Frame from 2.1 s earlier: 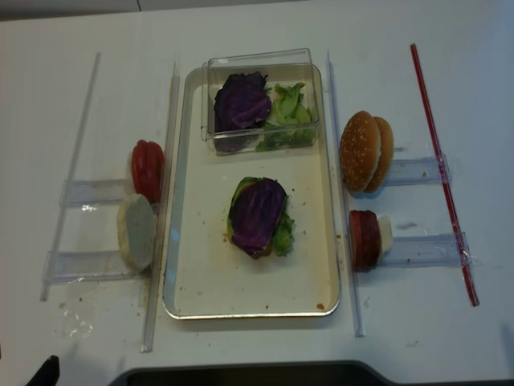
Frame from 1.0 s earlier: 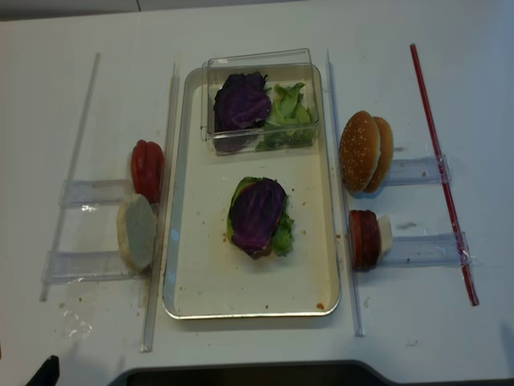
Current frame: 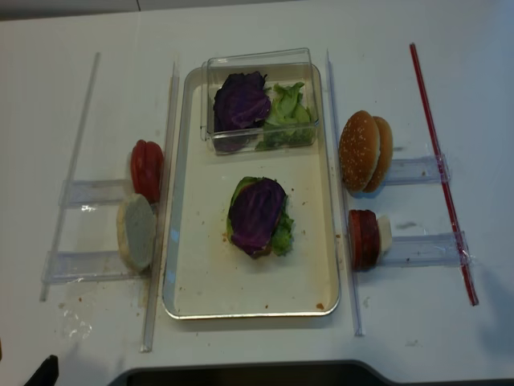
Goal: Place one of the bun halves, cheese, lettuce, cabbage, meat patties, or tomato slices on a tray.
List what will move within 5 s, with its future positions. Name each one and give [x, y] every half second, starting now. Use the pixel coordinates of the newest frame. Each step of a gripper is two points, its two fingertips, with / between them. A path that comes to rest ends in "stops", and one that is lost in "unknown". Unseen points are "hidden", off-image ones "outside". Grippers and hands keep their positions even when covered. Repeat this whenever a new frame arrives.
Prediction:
robot's right gripper: outside [512, 176]/outside [433, 153]/[472, 153] [416, 103]/[452, 105] [397, 81]/[432, 84] [378, 84]/[412, 88] [355, 103]/[387, 106] [349, 115]/[380, 119] [349, 126]/[379, 130] [345, 126]/[376, 131] [339, 132]/[368, 138]

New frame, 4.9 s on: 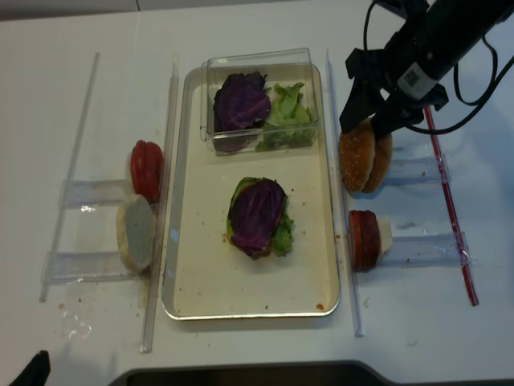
sesame seed top bun: [357, 152] [357, 152] [356, 150] [356, 150] [356, 150] [356, 150] [355, 148] [354, 146] [353, 143] [353, 136] [354, 141]
robot's right gripper: [340, 126]/[369, 132] [339, 135]/[364, 141] [345, 133]/[360, 137] [347, 133]/[357, 135] [347, 133]/[357, 135] [347, 132]/[357, 135] [348, 133]/[356, 135] [349, 130]/[357, 132] [344, 127]/[352, 129] [343, 124]/[350, 126] [339, 111]/[347, 114]

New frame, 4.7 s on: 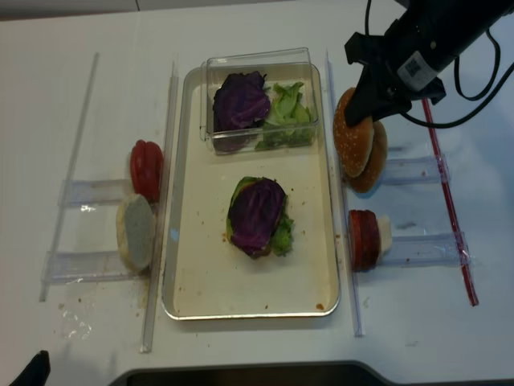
sesame seed top bun: [353, 133] [355, 147] [356, 162] [355, 179] [339, 213] [323, 205] [314, 198] [308, 189] [305, 180] [290, 190] [273, 174]
robot's right gripper: [343, 118]/[351, 121] [340, 106]/[348, 108] [346, 107]/[353, 109] [345, 164]/[352, 166] [329, 198]/[335, 201] [309, 192]/[314, 196] [299, 181]/[303, 186] [293, 165]/[297, 171] [292, 161]/[296, 167] [273, 172]/[277, 178] [250, 155]/[254, 161]

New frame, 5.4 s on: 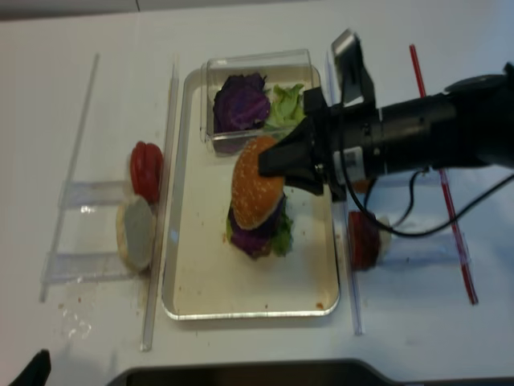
sesame seed top bun: [258, 183] [257, 188] [257, 194] [259, 199] [261, 203] stops
robot's right gripper: [233, 162]/[238, 168] [227, 167]/[232, 173] [229, 177]/[234, 183] [227, 173]/[242, 189] [224, 168]/[248, 192] [223, 167]/[249, 193] [220, 159]/[249, 190] [223, 159]/[253, 190] [246, 152]/[274, 185] [246, 158]/[273, 192] [244, 159]/[270, 194]

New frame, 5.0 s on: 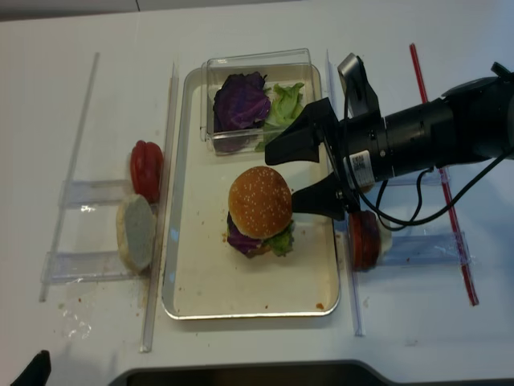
robot's right gripper: [244, 159]/[270, 194] [250, 162]/[276, 197] [250, 147]/[283, 178] [262, 128]/[304, 154] [283, 101]/[332, 123] [321, 102]/[375, 114] [358, 110]/[415, 113] [401, 94]/[462, 83] [445, 94]/outside [494, 147]/outside outside

